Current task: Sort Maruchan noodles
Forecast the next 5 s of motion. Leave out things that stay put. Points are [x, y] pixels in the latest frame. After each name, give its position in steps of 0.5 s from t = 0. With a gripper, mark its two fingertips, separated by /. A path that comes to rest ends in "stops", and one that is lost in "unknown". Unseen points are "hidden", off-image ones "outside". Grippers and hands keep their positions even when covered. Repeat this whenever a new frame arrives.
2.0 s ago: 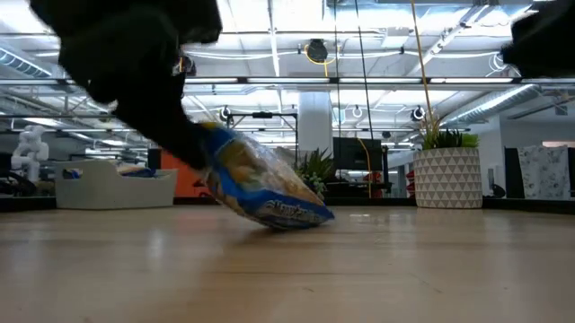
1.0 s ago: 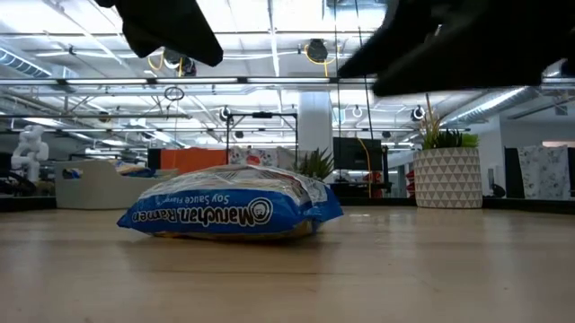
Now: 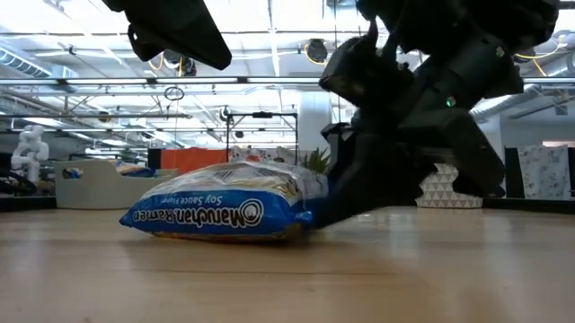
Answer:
blue Maruchan ramen packet: [229, 202] [293, 147] [330, 111] [330, 104] [330, 96] [330, 93] [324, 77] [247, 69] [188, 103] [149, 120] [133, 124]
robot's left gripper: [228, 67]/[229, 63] [254, 35]/[255, 30] outside [317, 72]/[352, 47] [319, 91]/[344, 69] [323, 89]/[335, 77] [318, 74]/[326, 69] [242, 61]/[249, 67] [179, 106]/[186, 115] [153, 112]/[159, 122] [139, 114]/[145, 124]
robot's right gripper: [299, 197]/[296, 193] [313, 104]/[312, 104] [337, 36]/[337, 36] [337, 34]/[337, 34] [337, 32]/[337, 32] [336, 31]/[336, 31] outside outside outside outside outside

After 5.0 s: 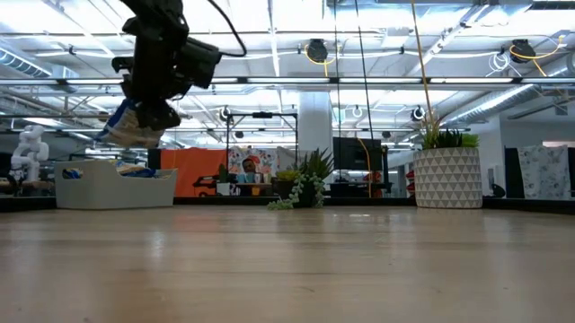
blue Maruchan ramen packet: [133, 124] [111, 139] [113, 152] [118, 154] stops
robot's left gripper: [139, 114]/[145, 124] [121, 127]/[125, 138] [119, 143]/[129, 160] [147, 121]/[165, 131] [214, 65]/[220, 60] [233, 42]/[232, 39] [227, 59]/[225, 56] [226, 58]/[226, 58] [217, 85]/[217, 85] [201, 99]/[201, 99] [179, 93]/[179, 93]
robot's right gripper: outside outside outside outside outside outside outside outside outside [451, 17]/[451, 17] [453, 21]/[453, 21]

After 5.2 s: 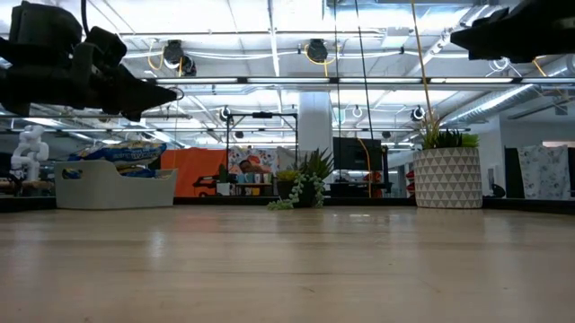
robot's left gripper: [177, 94]/[177, 94] [177, 96]/[177, 96] [178, 96]/[177, 96] [177, 100]/[177, 100] [177, 101]/[177, 101] [164, 104]/[163, 103] [141, 100]/[141, 100] [126, 94]/[126, 94] [121, 68]/[121, 68] stops
robot's right gripper: [448, 33]/[448, 33] [462, 60]/[462, 60] [451, 76]/[451, 76] [454, 78]/[454, 78] [447, 82]/[447, 82] stops

